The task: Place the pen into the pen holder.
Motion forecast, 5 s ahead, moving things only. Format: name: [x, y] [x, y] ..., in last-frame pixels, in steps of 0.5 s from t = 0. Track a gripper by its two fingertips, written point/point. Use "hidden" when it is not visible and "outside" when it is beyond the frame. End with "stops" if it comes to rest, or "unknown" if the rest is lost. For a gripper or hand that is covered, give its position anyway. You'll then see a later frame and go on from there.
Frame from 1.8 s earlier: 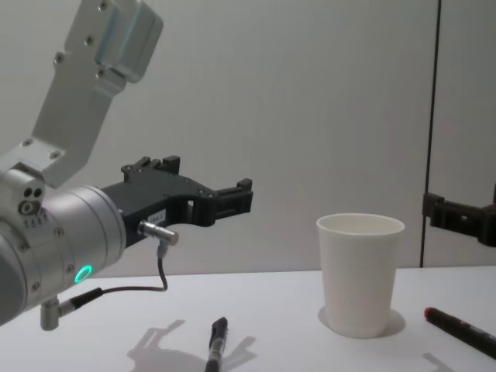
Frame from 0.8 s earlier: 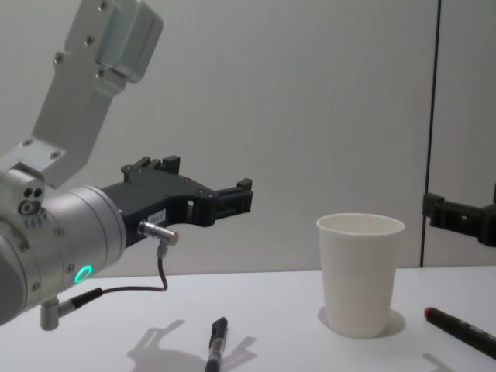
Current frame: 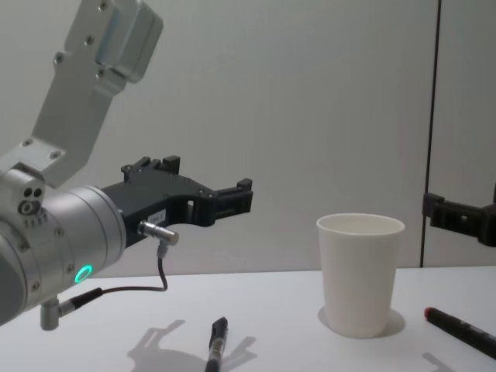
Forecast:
right gripper: [428, 204]/[494, 193] [429, 205]/[494, 194] [449, 221]/[494, 209] [465, 240]/[494, 228] [461, 259]/[494, 246] [443, 277]/[494, 262] [428, 303]/[494, 286] [418, 320]/[493, 303] [418, 323]/[491, 306] [417, 326]/[489, 308] [419, 327]/[483, 311]

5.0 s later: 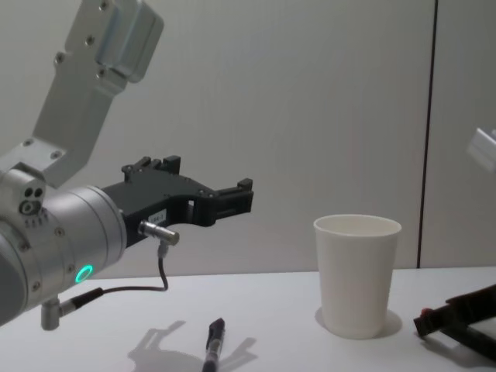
black marker with red ends: [479, 339] [479, 339] [479, 339] [475, 340] [473, 342] [476, 331] [476, 301] [465, 241] [435, 188] [395, 150] [356, 112]
right gripper: [419, 327]/[483, 311] [420, 328]/[472, 315] [423, 328]/[460, 318] [426, 327]/[448, 320] [429, 326]/[442, 320] [432, 315]/[445, 308] [432, 284]/[445, 278] [419, 220]/[433, 215] [391, 162]/[406, 157] [354, 121]/[369, 115] [318, 79]/[333, 73]

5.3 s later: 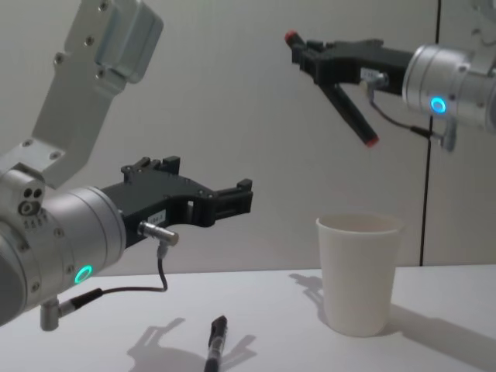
black marker with red ends: [332, 89] [329, 128] [327, 163] [330, 180] [334, 194] [342, 220] [334, 239] [334, 244] [337, 247] [340, 248] [341, 248]
white paper cup: [360, 274] [360, 274] [360, 274] [360, 274] [358, 273] [348, 269] stops
right gripper: [296, 54]/[312, 48] [293, 93]/[308, 88] [290, 128]/[306, 123] [292, 145]/[307, 139] [292, 154]/[310, 147] [281, 159]/[318, 147] [282, 155]/[330, 142] [311, 154]/[366, 141] [347, 155]/[406, 141] [383, 168]/[447, 154] [414, 194]/[482, 182]

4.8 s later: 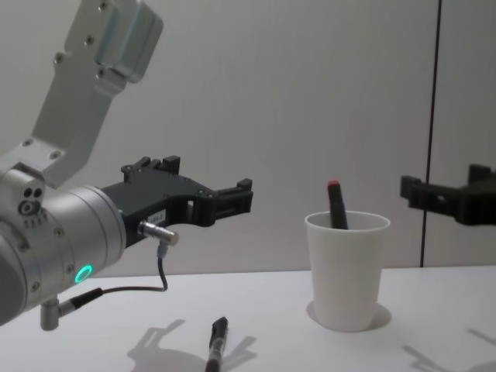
left gripper: [174, 162]/[246, 185] [174, 162]/[246, 185] [174, 176]/[248, 198] [169, 223]/[247, 242] [164, 270]/[247, 286] [159, 317]/[246, 330] [162, 325]/[248, 341] [157, 336]/[243, 352] [160, 344]/[245, 361] [163, 348]/[248, 366] [166, 352]/[251, 370]
right gripper: [405, 187]/[473, 174] [428, 204]/[494, 193] stops

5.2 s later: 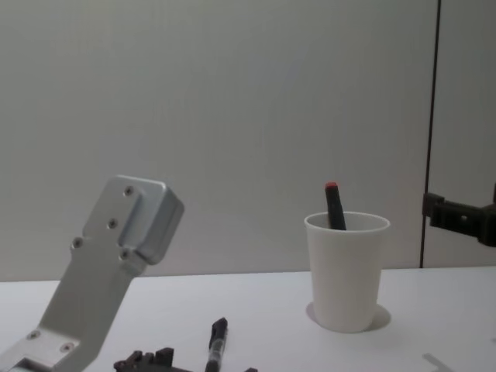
black pen with clear barrel: [215, 354] [220, 355] [225, 355] [230, 355] [230, 353] [231, 351] [224, 304] [216, 244] [208, 185] [208, 163] [210, 151]
left gripper: [167, 354]/[252, 370] [179, 358]/[240, 370] [190, 362]/[228, 369] [200, 365]/[219, 368] [201, 363]/[220, 365] [201, 361]/[221, 363] [197, 314]/[216, 316] [191, 257]/[209, 258] [186, 199]/[203, 200] [185, 177]/[203, 178] [187, 165]/[205, 165]
right gripper: [428, 204]/[494, 193] [428, 204]/[494, 193] [428, 204]/[494, 193] [428, 204]/[494, 193] [428, 204]/[494, 193] [428, 204]/[494, 193] [426, 202]/[494, 192] [423, 200]/[492, 190] [420, 198]/[490, 189] [384, 155]/[446, 162] [340, 103]/[392, 129]

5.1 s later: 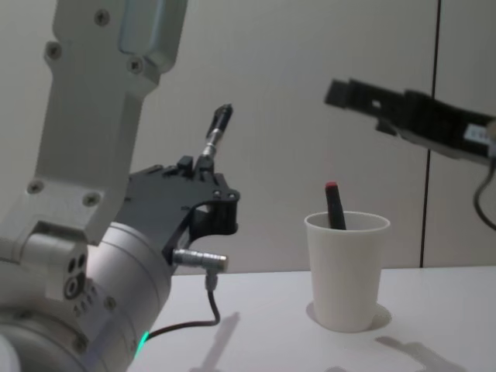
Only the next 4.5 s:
black pen with clear barrel: [210, 148] [261, 133] [299, 120] [313, 114] [318, 112] stops
left gripper: [187, 162]/[205, 162] [233, 147]/[253, 148] [266, 135]/[287, 136] [278, 131]/[300, 131] [282, 129]/[305, 129] stops
right gripper: [332, 92]/[381, 122] [305, 42]/[347, 91] [328, 73]/[371, 116] [356, 101]/[397, 141] [362, 86]/[397, 135] [357, 56]/[387, 117] [357, 47]/[385, 111] [357, 39]/[382, 108] [356, 41]/[370, 122] [322, 65]/[331, 150]

